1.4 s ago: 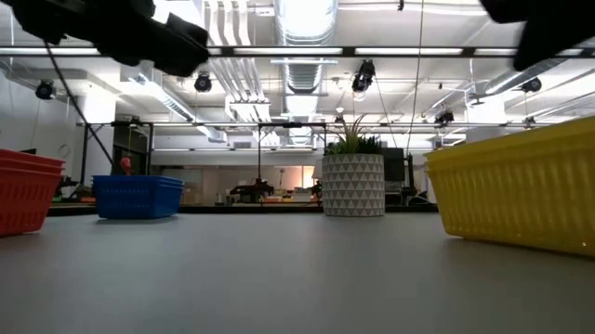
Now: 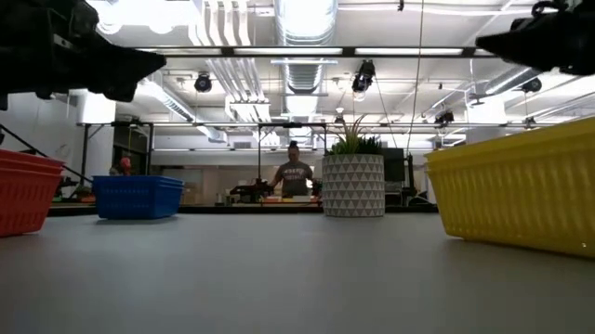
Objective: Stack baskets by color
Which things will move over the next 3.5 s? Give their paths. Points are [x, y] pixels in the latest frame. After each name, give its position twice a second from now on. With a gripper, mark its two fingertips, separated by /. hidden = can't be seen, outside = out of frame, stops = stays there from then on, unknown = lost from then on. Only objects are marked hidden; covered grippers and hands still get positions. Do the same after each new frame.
stack of red baskets: [20, 192] [20, 192] [20, 192] [20, 192] [20, 192] [23, 188] [27, 171] [28, 152]
robot's left gripper: [166, 64]/[166, 64] [167, 69]/[167, 69] [170, 84]/[170, 84] [171, 104]/[171, 104] [170, 137]/[170, 137] [163, 170]/[163, 170] [157, 193]/[157, 193] [153, 200]/[153, 200]

